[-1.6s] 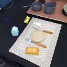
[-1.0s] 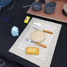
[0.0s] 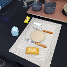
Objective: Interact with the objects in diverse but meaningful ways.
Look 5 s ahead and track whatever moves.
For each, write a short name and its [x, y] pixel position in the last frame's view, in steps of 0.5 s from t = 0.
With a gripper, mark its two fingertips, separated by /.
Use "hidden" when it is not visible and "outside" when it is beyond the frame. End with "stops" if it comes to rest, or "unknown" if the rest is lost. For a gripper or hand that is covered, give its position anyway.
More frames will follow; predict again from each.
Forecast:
small yellow box: [27, 20] [27, 20] [27, 20] [27, 20] [27, 20] [27, 20] [27, 20] [27, 20] [28, 19] [30, 16] [32, 13]
gripper: [26, 4]/[34, 2] [26, 8]/[35, 7] [26, 12]/[34, 12] [26, 14]/[34, 16] [25, 15]/[32, 18] [23, 15]/[30, 18] [22, 16]/[29, 19] [23, 17]/[29, 20] [24, 18]/[29, 20] [26, 17]/[29, 18] [29, 10]/[32, 10]

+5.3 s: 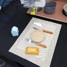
small yellow box: [34, 11] [39, 7] [44, 9] [47, 15] [49, 22] [48, 23] [49, 24] [49, 25] [49, 26] stops
gripper: [32, 10]/[35, 10] [37, 5]/[41, 5] [41, 8]/[45, 8] [45, 14]/[49, 13] [46, 20]/[50, 20] [46, 22]/[49, 22] [46, 23]/[50, 23] [46, 24]/[50, 24] [46, 23]/[52, 23] [46, 21]/[56, 22] [46, 16]/[56, 17]

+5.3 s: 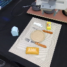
gripper: [44, 12]/[54, 14] [37, 9]/[47, 11] [31, 10]/[40, 13] [28, 13]/[38, 12] [28, 13]/[35, 10] [24, 12]/[31, 8] [23, 13]/[27, 8] [20, 17]/[24, 11] [16, 22]/[19, 14] [16, 24]/[16, 16] [15, 28]/[16, 20]

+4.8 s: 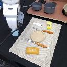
light blue milk carton: [15, 31] [15, 31] [15, 31] [15, 31] [15, 31] [15, 31] [15, 31] [15, 31] [15, 32] [15, 32] [14, 29]
gripper: [15, 26]/[16, 18] [14, 30]/[15, 22] [13, 29]/[15, 21] [14, 30]/[15, 22] [15, 31]/[16, 24] [15, 32]/[15, 25] [14, 32]/[14, 25] [13, 33]/[13, 26] [13, 33]/[13, 27] [13, 32]/[13, 27] [11, 29]/[11, 24]

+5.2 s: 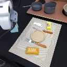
light blue milk carton: [14, 27] [15, 26] [17, 27] [18, 33] [19, 39] [19, 42] [20, 44] [19, 45] stops
gripper: [10, 26]/[11, 21] [11, 22]/[11, 17] [13, 25]/[14, 19] [16, 32]/[16, 26] [15, 39]/[15, 33] [16, 42]/[17, 36] [17, 44]/[17, 38] [16, 46]/[16, 40] [16, 46]/[16, 40] [17, 46]/[17, 40] [17, 45]/[17, 39]

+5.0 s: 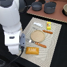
gripper: [17, 45]/[17, 39] [17, 46]/[18, 40] [17, 47]/[18, 38] [17, 46]/[17, 35] [22, 41]/[24, 30] [29, 42]/[31, 32] [32, 46]/[34, 36] [34, 51]/[36, 40] [33, 52]/[35, 43] [31, 54]/[33, 44] [29, 56]/[32, 46]

